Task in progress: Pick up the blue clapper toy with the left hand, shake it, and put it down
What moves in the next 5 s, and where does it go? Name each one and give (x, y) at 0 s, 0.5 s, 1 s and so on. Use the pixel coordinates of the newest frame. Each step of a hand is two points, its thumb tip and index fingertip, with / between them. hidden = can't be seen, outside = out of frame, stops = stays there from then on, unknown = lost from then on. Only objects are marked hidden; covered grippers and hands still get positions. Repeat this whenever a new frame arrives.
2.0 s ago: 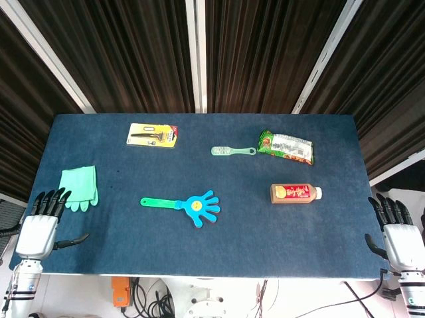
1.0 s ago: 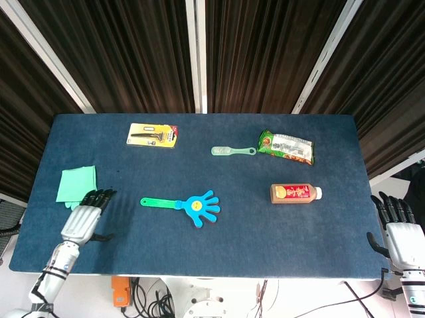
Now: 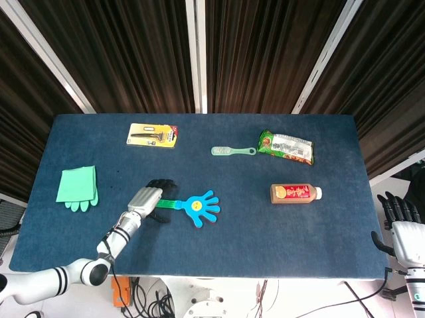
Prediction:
blue hand-shaped clapper toy: (185, 207) (185, 206) (185, 203) (185, 195) (187, 185) (188, 183) (172, 161) (146, 143) (162, 172) (170, 179) (154, 144)
left robot hand: (170, 221)/(176, 186) (173, 215)/(178, 194) (170, 209)/(175, 195) (168, 205)/(173, 195) (167, 208)/(173, 187) (166, 205)/(166, 190) (159, 195)/(161, 187) (150, 188)/(155, 182) (151, 196)/(154, 187) (146, 193)/(149, 184) (137, 175)/(139, 166)

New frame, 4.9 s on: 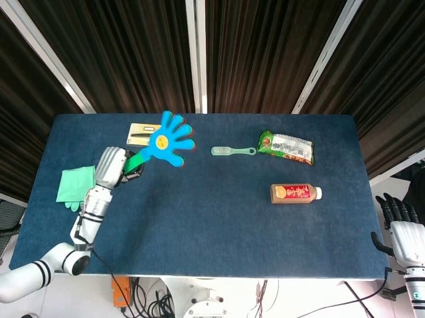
blue hand-shaped clapper toy: (156, 145) (146, 140) (168, 201) (153, 159) (159, 152) (171, 204) (159, 143) (167, 163) (173, 193) (183, 186) (200, 189)
left robot hand: (138, 175)/(139, 166) (133, 175)/(135, 166) (141, 205)/(146, 196) (142, 189)/(146, 181) (145, 187)/(149, 179) (143, 207)/(149, 198) (146, 182)/(150, 174) (147, 190)/(150, 181) (145, 202)/(149, 192) (158, 202)/(161, 191) (171, 200)/(173, 160)

